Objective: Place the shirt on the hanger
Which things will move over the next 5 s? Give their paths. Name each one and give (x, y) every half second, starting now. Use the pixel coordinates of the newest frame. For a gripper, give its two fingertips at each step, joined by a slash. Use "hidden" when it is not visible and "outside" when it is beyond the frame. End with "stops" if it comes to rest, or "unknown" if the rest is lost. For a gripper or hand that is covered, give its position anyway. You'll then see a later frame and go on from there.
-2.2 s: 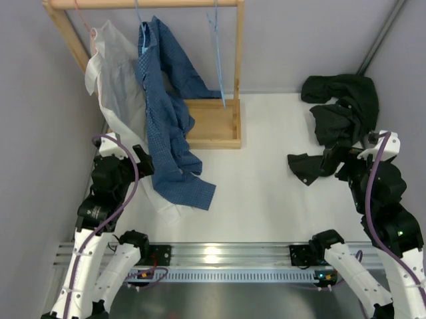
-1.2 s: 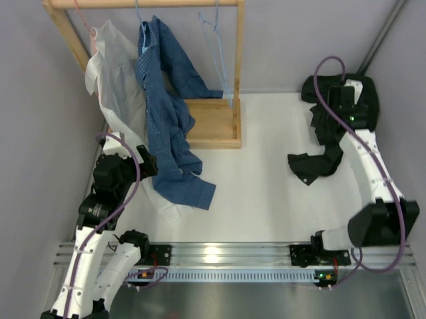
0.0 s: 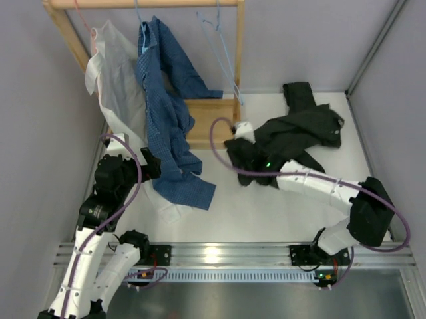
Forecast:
black pinstriped shirt: (290, 136) (258, 162) (258, 161) (256, 162) (243, 172) (247, 171) (245, 171) (245, 171) (248, 174) (253, 179) (255, 182)
robot's left gripper: (135, 164)/(159, 160) (135, 164)/(159, 160) (136, 164)/(159, 160) (151, 161)/(172, 160) (194, 173)/(211, 176) (195, 172)/(213, 174) (197, 173)/(216, 174) (203, 171)/(222, 172) (235, 151)/(250, 158) (265, 156)/(265, 156) (244, 168)/(246, 169)
robot's right gripper: (243, 155)/(245, 154) (274, 136)/(301, 138) (287, 141)/(298, 143) (257, 146)/(257, 146) (220, 173)/(234, 170) (266, 171)/(284, 166) (254, 182)/(273, 167) (260, 176)/(261, 175) (273, 161)/(274, 161) (285, 150)/(286, 150) (301, 146)/(302, 146)

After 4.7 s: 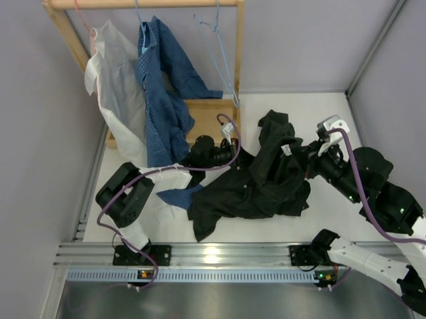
black pinstriped shirt: (255, 181) (255, 183) (255, 185) (256, 184) (248, 178) (257, 193) (260, 198) (257, 197) (256, 197) (259, 183) (239, 159)
robot's left gripper: (260, 161)/(260, 161) (248, 172)/(251, 176) (263, 159)/(267, 170) (264, 157)/(264, 157) (184, 129)/(185, 130) (210, 133)/(231, 139) (248, 138)/(263, 136) (267, 162)/(265, 171) (266, 185)/(265, 185) (230, 138)/(230, 138) (171, 116)/(171, 116)
robot's right gripper: (292, 148)/(293, 148) (303, 145)/(304, 145) (292, 149)/(293, 148) (289, 135)/(290, 134) (255, 107)/(255, 106) (292, 186)/(293, 185) (292, 193)/(293, 192) (284, 194)/(285, 193) (284, 189)/(284, 188) (294, 154)/(294, 153) (283, 98)/(284, 97)

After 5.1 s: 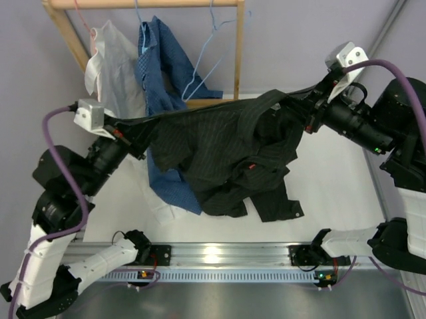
black pinstriped shirt: (231, 152) (226, 179) (225, 189) (227, 188) stops
robot's left gripper: (159, 116)/(159, 116) (193, 160)/(193, 160) (174, 158)/(193, 155) (220, 167)/(235, 169) (233, 161)/(240, 161) (223, 165)/(223, 165) (213, 165)/(213, 165) (214, 168)/(214, 168) (214, 170)/(214, 170) stops
robot's right gripper: (281, 97)/(282, 96) (259, 147)/(260, 147) (259, 144)/(260, 144) (249, 142)/(250, 141) (243, 142)/(244, 141) (237, 144)/(245, 141) (232, 118)/(247, 112) (226, 80)/(237, 75) (227, 81)/(231, 79) (228, 78)/(229, 78) (231, 67)/(232, 66)

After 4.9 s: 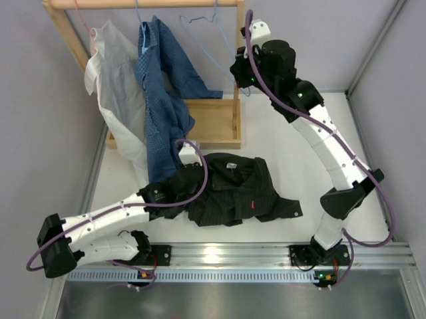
black pinstriped shirt: (229, 189) (229, 189) (222, 186) (218, 183) (218, 183) (218, 186) (220, 183) stops
light blue wire hanger: (216, 44) (222, 46) (254, 134) (259, 173) (259, 173) (248, 172) (242, 168) (236, 174) (234, 171) (237, 159) (235, 165)
robot's left gripper: (212, 171)/(212, 171) (210, 171)/(210, 171) (199, 159)/(199, 159) (206, 150)/(206, 150) (211, 153)/(211, 153) (222, 165)/(222, 165) (236, 168)/(236, 168) (221, 148)/(221, 148) (219, 158)/(219, 158) (226, 161)/(226, 161) (243, 161)/(243, 161)
robot's right gripper: (231, 68)/(232, 68) (238, 70)/(239, 69) (279, 158)/(280, 157) (290, 196)/(291, 195) (285, 195)/(286, 194) (270, 188)/(270, 188) (262, 181)/(262, 181) (253, 192)/(254, 192) (252, 189)/(252, 188) (255, 177)/(255, 176) (249, 181)/(249, 180)

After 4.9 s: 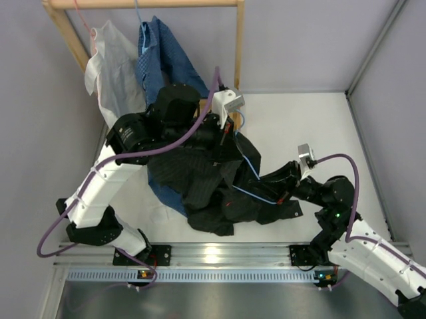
light blue wire hanger: (235, 165) (236, 165) (240, 173) (240, 180) (236, 181) (229, 166) (223, 150) (224, 146) (224, 147) (221, 149) (217, 151)
robot's left gripper: (242, 158)/(242, 158) (223, 136)/(234, 151) (236, 133)/(240, 157) (236, 154)/(232, 168) (232, 167)/(232, 168) (226, 152)/(226, 152) (220, 141)/(220, 141) (222, 137)/(222, 137) (223, 137)/(223, 138) (210, 143)/(211, 143) (205, 149)/(205, 149)
robot's right gripper: (249, 181)/(249, 181) (252, 180)/(252, 179) (258, 187)/(258, 186) (258, 196)/(258, 195) (255, 193)/(255, 192) (272, 192)/(280, 174) (251, 182)/(255, 178) (247, 178)/(248, 177) (247, 171)/(248, 171) (274, 149)/(275, 149) (279, 137)/(280, 137)

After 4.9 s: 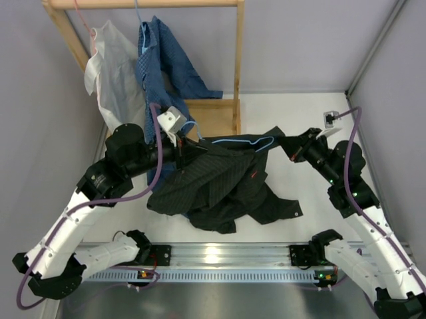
black pinstriped shirt: (217, 183) (220, 183) (227, 187) (235, 200) (240, 199) (249, 195) (266, 197) (253, 184) (245, 176) (248, 178) (250, 187)
light blue wire hanger: (216, 152) (226, 148) (243, 159) (260, 185) (271, 191) (286, 190) (307, 196) (301, 187) (293, 179) (292, 169) (287, 175)
robot's left gripper: (205, 148)/(206, 148) (218, 143)/(218, 144) (245, 147)/(245, 147) (263, 179)/(263, 180) (263, 179)/(262, 187) (196, 143)/(214, 163) (215, 154)/(218, 157) (195, 123)/(195, 123) (205, 128)/(205, 128) (191, 128)/(215, 128) (228, 124)/(234, 153)
robot's right gripper: (279, 137)/(280, 137) (256, 164)/(256, 164) (269, 183)/(279, 173) (265, 166)/(275, 151) (256, 165)/(256, 164) (282, 151)/(282, 150) (305, 159)/(305, 158) (304, 165)/(305, 164) (316, 169)/(317, 168) (303, 148)/(304, 148) (289, 155)/(290, 154)

